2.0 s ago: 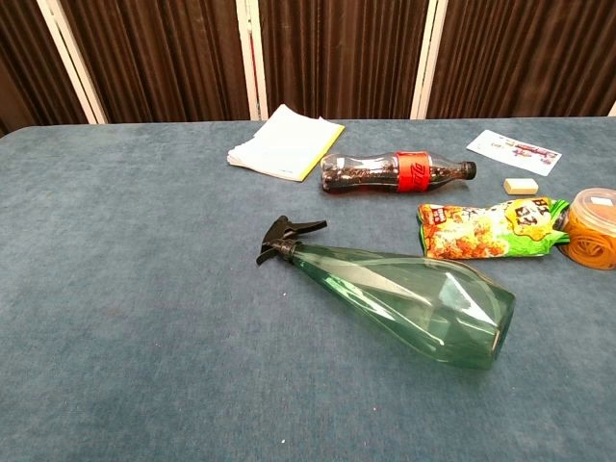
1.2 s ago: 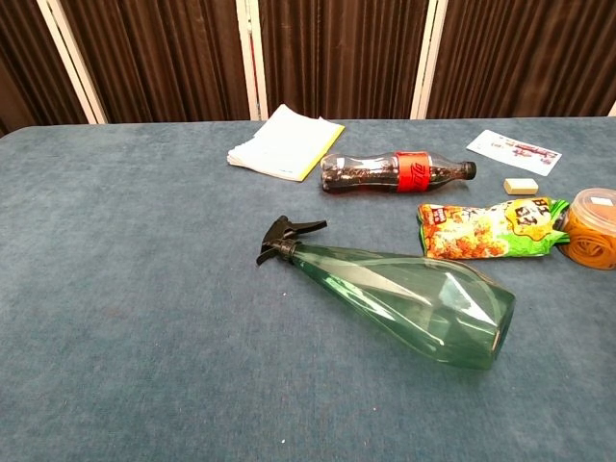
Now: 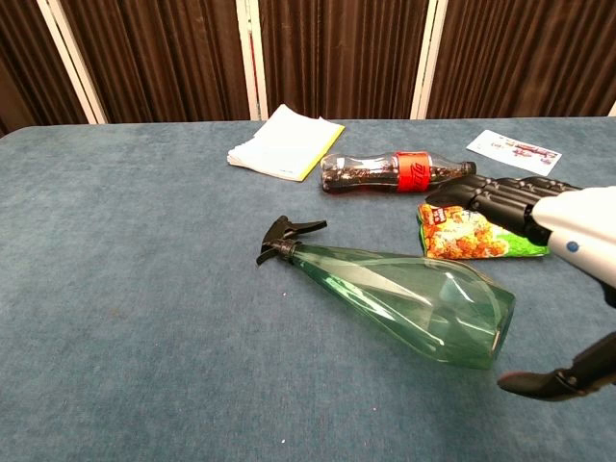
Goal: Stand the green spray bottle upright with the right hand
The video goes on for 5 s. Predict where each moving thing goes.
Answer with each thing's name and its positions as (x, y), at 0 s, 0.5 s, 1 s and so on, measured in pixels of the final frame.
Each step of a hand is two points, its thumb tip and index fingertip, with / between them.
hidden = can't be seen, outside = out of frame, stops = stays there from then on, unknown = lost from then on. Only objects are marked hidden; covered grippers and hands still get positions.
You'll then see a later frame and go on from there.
green spray bottle: (406, 294) (406, 294) (406, 294) (407, 283) (409, 258) (407, 257) (405, 259) (405, 255) (405, 251) (406, 244) (406, 238)
right robot hand: (499, 382)/(425, 199) (473, 377)/(425, 217) (461, 378)/(423, 228) (462, 353)/(429, 216) (476, 306)/(443, 178) (483, 343)/(423, 204) (431, 320)/(372, 195) (416, 307)/(352, 200) (409, 301)/(343, 210) (402, 292)/(341, 216) (399, 285)/(341, 206)

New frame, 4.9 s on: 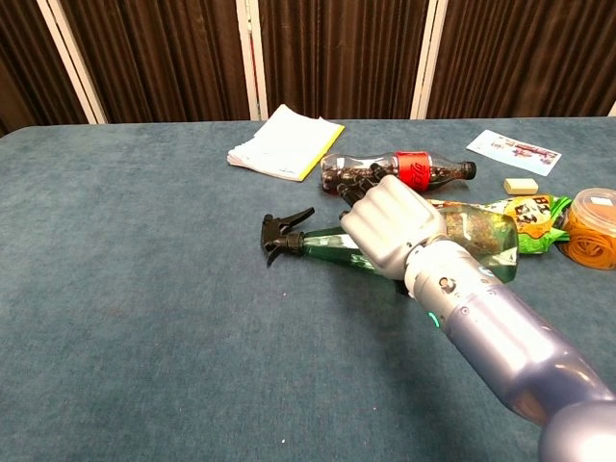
green spray bottle: (406, 243) (405, 218) (409, 183) (432, 131) (489, 151) (506, 177) (533, 197) (557, 220) (572, 243) (576, 247) (577, 248)
right robot hand: (400, 290)/(341, 216) (396, 267)/(341, 167) (388, 230)/(354, 106) (390, 149)/(404, 26) (461, 31)/(492, 2) (494, 21)/(483, 8) (519, 37)/(493, 17) (541, 61)/(513, 37) (562, 90)/(531, 69) (547, 173)/(551, 136) (550, 218)/(551, 114)

